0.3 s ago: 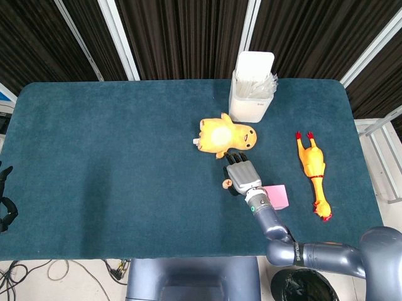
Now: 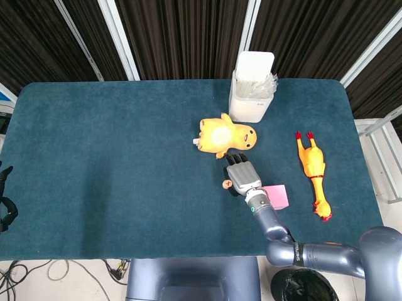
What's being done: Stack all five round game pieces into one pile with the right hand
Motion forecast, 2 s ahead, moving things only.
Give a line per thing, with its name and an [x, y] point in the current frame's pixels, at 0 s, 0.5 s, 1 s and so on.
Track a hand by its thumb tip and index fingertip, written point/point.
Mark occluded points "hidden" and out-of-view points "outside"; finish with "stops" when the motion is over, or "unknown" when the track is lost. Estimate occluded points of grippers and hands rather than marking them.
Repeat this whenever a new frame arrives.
right robot hand: [229, 186]/[226, 176] [229, 186]/[226, 176] [231, 186]/[226, 170] [241, 188]/[235, 165] [275, 198]/[268, 163]

